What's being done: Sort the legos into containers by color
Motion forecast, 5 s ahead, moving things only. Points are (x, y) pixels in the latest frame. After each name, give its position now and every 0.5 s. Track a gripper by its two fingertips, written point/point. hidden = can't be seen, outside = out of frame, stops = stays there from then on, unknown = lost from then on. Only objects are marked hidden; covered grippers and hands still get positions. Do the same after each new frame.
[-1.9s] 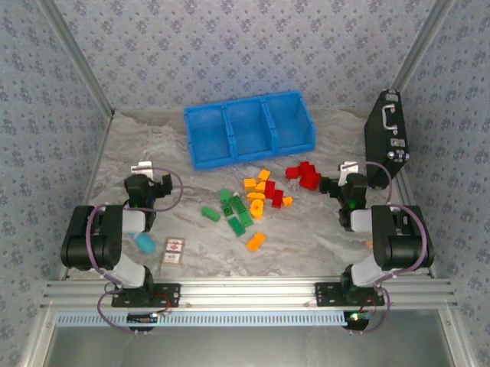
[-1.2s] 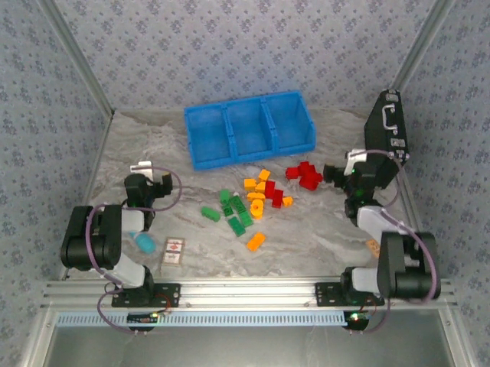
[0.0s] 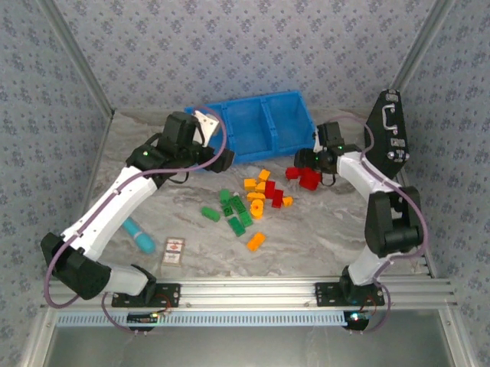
small rounded red lego: (304, 165) (304, 165) (304, 165) hidden hidden hidden hidden (293, 138) stops
robot's left gripper: (202, 141)/(228, 154) (204, 147)/(230, 160) (205, 145)/(230, 158) (200, 143)/(226, 158) (191, 137)/(217, 154) (192, 134)/(218, 152) (191, 143)/(217, 160) stops
robot's right gripper: (299, 162)/(317, 165) (300, 163)/(316, 165) (302, 162)/(311, 163) (304, 160)/(311, 160) (295, 118)/(302, 118) (284, 127)/(297, 126) (294, 148)/(320, 148) (308, 170)/(332, 178) (305, 172)/(325, 178) (310, 174)/(324, 178) (302, 130)/(318, 133)

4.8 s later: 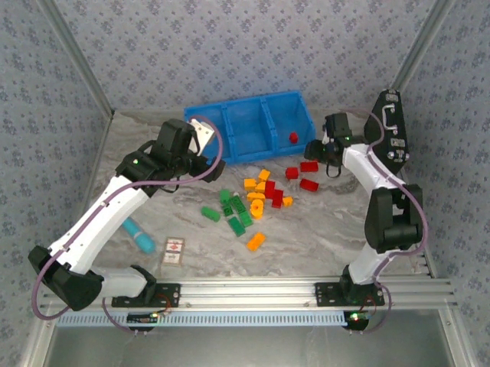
square red lego brick: (292, 173) (292, 173) (292, 173) (292, 173) (292, 173) (292, 173) (292, 174) hidden hidden (289, 124) (280, 131)
robot's left gripper: (191, 147)/(219, 162) (190, 143)/(217, 161) (196, 147)/(220, 165) (190, 147)/(216, 165) (181, 151)/(210, 167) (179, 155)/(208, 171) (183, 154)/(211, 171) (186, 152)/(213, 169) (180, 139)/(208, 156) (198, 142)/(221, 161) (198, 147)/(221, 167)
robot's right gripper: (310, 154)/(325, 158) (289, 116)/(304, 118) (283, 121)/(298, 123) (284, 128)/(303, 129) (285, 165)/(302, 165) (284, 169)/(302, 170) (286, 170)/(298, 170) (289, 167)/(298, 167) (289, 115)/(298, 115) (286, 117)/(297, 118) (279, 122)/(294, 123)

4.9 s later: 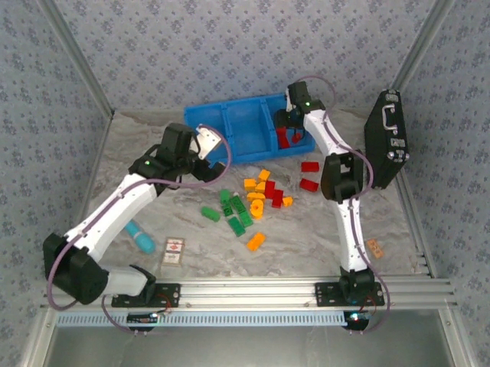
red lego brick: (309, 167) (309, 167) (309, 167) (309, 167) (310, 168) (301, 153) (287, 127) stops
robot's left gripper: (199, 145)/(221, 165) (194, 150)/(218, 170) (194, 152)/(218, 172) (199, 155)/(222, 175) (201, 158)/(223, 178) (196, 154)/(219, 173) (190, 152)/(214, 169) (188, 148)/(213, 165) (183, 149)/(209, 165) stops
robot's right gripper: (279, 122)/(293, 123) (286, 128)/(310, 128) (298, 154)/(324, 156) (298, 162)/(322, 165) (303, 164)/(317, 165) (302, 149)/(315, 150) (282, 115)/(295, 116) (277, 121)/(297, 122) (293, 141)/(315, 144) (302, 169)/(326, 179) (300, 178)/(320, 188)

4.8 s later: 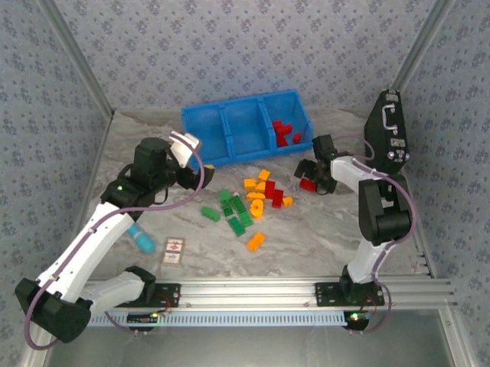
red lego brick: (309, 185) (308, 186) hidden hidden hidden (291, 138) stops
robot's left gripper: (184, 150)/(210, 167) (184, 151)/(210, 167) (184, 152)/(210, 169) (183, 155)/(208, 172) (185, 158)/(208, 178) (183, 154)/(207, 175) (175, 162)/(201, 184) (170, 170)/(196, 191) stops
robot's right gripper: (301, 175)/(323, 186) (304, 181)/(319, 188) (303, 172)/(316, 176) (294, 118)/(308, 121) (285, 121)/(299, 123) (283, 127)/(303, 130) (285, 163)/(303, 164) (285, 203)/(303, 208) (271, 205)/(288, 209) (269, 199)/(284, 202) (274, 199)/(283, 200)

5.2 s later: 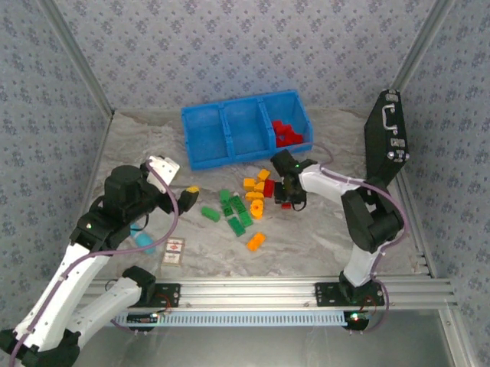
red lego brick: (286, 200) (285, 164) (285, 128) stops
robot's left gripper: (169, 167)/(196, 186) (169, 157)/(197, 174) (172, 156)/(198, 172) (173, 156)/(199, 173) (167, 156)/(195, 171) (164, 155)/(192, 170) (164, 155)/(192, 170) (164, 155)/(192, 170) (163, 155)/(191, 170) (164, 156)/(192, 171) (171, 160)/(196, 174)
robot's right gripper: (281, 200)/(290, 200) (293, 136)/(301, 138) (282, 122)/(293, 124) (282, 130)/(294, 131) (277, 171)/(289, 172) (269, 181)/(281, 181) (265, 182)/(279, 183) (269, 184)/(280, 185) (282, 184)/(290, 184) (292, 129)/(299, 129) (286, 120)/(295, 121)

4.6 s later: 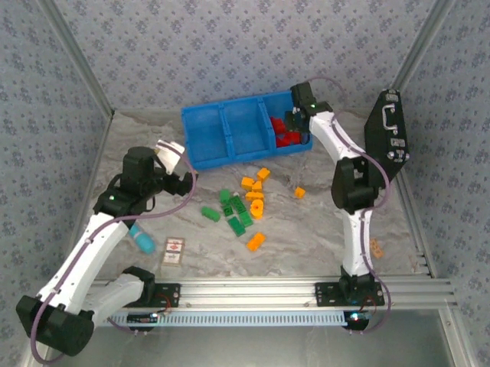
small orange lego brick: (299, 193) (299, 193) (299, 193) (299, 193) (299, 193) (300, 193) (301, 194) (302, 194) (280, 142) (258, 132) hidden
robot's right gripper: (291, 125)/(298, 126) (285, 121)/(296, 122) (295, 143)/(309, 145) (289, 181)/(314, 179) (291, 191)/(312, 187) (292, 189)/(308, 186) (295, 191)/(304, 189) (298, 192)/(304, 191) (276, 135)/(282, 134) (251, 122)/(257, 121) (243, 137)/(253, 134)

